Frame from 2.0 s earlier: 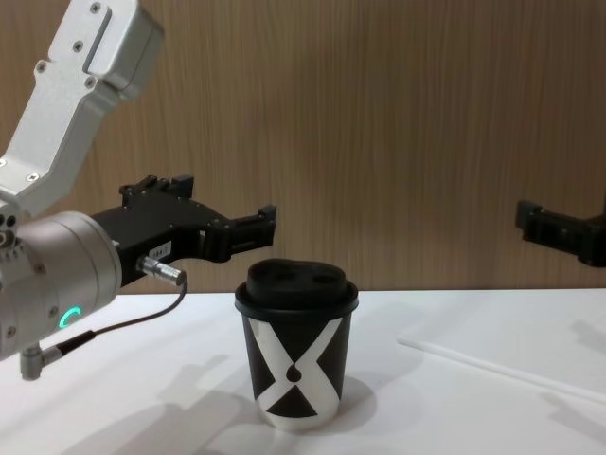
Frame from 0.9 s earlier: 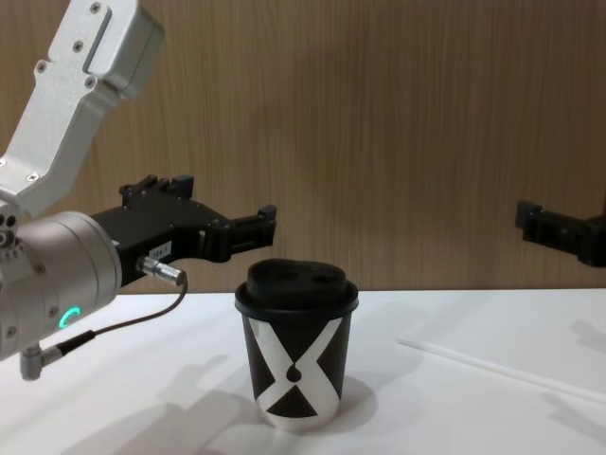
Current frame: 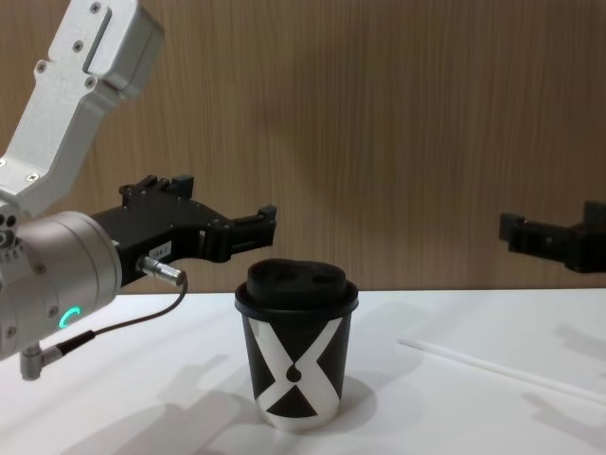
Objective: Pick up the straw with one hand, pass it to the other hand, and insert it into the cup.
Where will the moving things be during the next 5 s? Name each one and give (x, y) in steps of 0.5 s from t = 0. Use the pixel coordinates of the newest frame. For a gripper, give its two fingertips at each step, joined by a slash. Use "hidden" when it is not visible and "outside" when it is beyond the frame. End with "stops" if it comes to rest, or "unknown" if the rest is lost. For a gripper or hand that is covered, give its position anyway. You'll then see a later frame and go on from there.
right gripper: (506, 227)/(590, 213) (494, 248)/(567, 227) (525, 274)/(592, 249) (552, 308)/(597, 282) (579, 342)/(602, 315) (602, 372)/(604, 344) (604, 386)/(604, 356) (603, 398)/(604, 367) (598, 402)/(604, 376) (601, 399)/(604, 387) (604, 395)/(604, 390)

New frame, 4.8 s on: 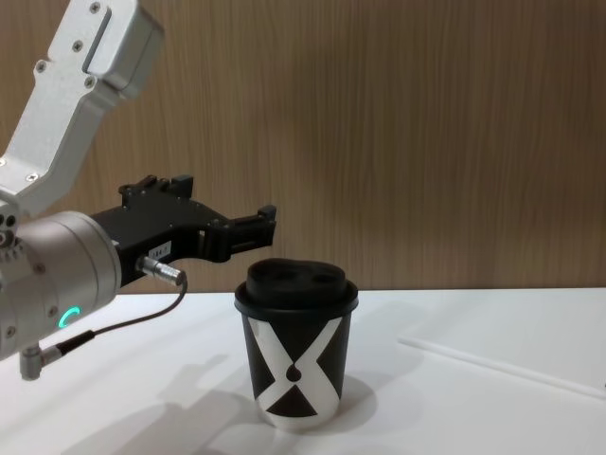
white straw: (509, 369) (512, 359) (512, 300) (511, 198) (501, 118) (484, 59) (460, 13) (408, 24) (355, 34) (321, 39) (317, 39)
left gripper: (269, 214)/(185, 184) (269, 214)/(185, 184) (269, 214)/(185, 184) (269, 214)/(185, 184) (269, 214)/(185, 184) (269, 214)/(185, 184) (269, 214)/(185, 184) (269, 214)/(185, 184) (269, 214)/(185, 184) (269, 212)/(185, 182) (269, 180)/(186, 159)
right gripper: (604, 396)/(604, 391) (604, 393)/(604, 388) (604, 340)/(604, 336) (598, 248)/(602, 245) (577, 175)/(581, 175) (547, 118)/(551, 120) (514, 76)/(519, 80) (470, 91)/(475, 94) (426, 107)/(431, 109) (397, 116)/(403, 118) (394, 117)/(399, 118)

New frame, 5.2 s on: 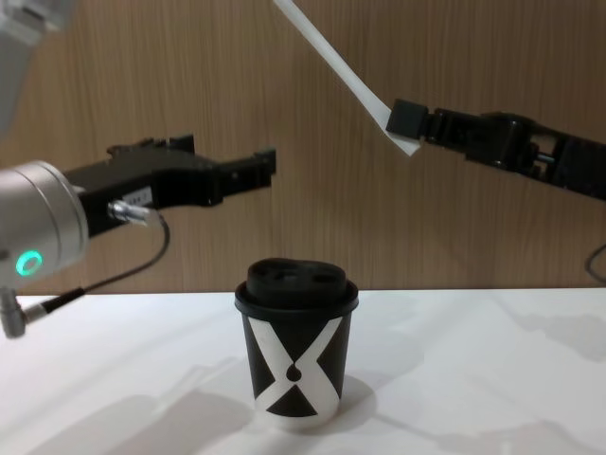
left gripper: (269, 160)/(187, 145) (233, 74)/(159, 82) (217, 52)/(148, 58) (202, 29)/(137, 35) (187, 7)/(126, 11) (216, 10)/(165, 7) (245, 13)/(205, 3) (270, 14)/(240, 0) (276, 7)/(254, 0) (281, 0)/(269, 0) (283, 0)/(278, 0)

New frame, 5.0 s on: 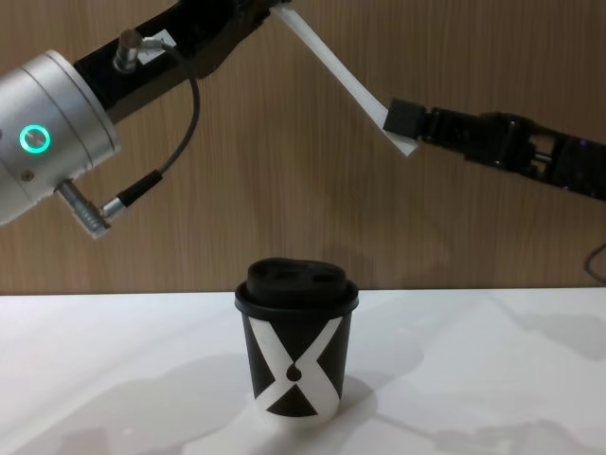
white straw: (312, 41) (306, 45) (297, 50) (292, 69) (292, 86) (291, 101) (291, 112) (292, 123) (296, 135) (302, 147) (311, 178)
left gripper: (283, 0)/(278, 0) (286, 0)/(281, 0) (288, 0)/(283, 1) (296, 6)/(291, 8) (302, 27)/(295, 29) (305, 48)/(299, 49) (306, 66)/(300, 67) (308, 81)/(301, 81) (313, 95)/(306, 95) (319, 109)/(312, 109) (328, 128)/(314, 128)
right gripper: (390, 116)/(396, 118) (376, 109)/(396, 120) stops

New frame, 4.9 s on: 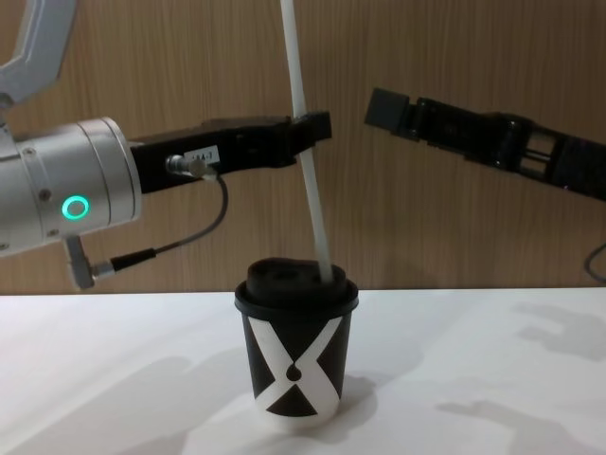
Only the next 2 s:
white straw: (308, 164) (326, 234) (333, 262) stops
left gripper: (324, 125)/(316, 125) (343, 138)/(307, 137) (351, 137)/(288, 137) (340, 132)/(268, 132) (329, 131)/(258, 131)
right gripper: (372, 106)/(395, 121) (372, 106)/(395, 121) (372, 107)/(395, 121) (391, 124)/(410, 135) (418, 145)/(433, 153)

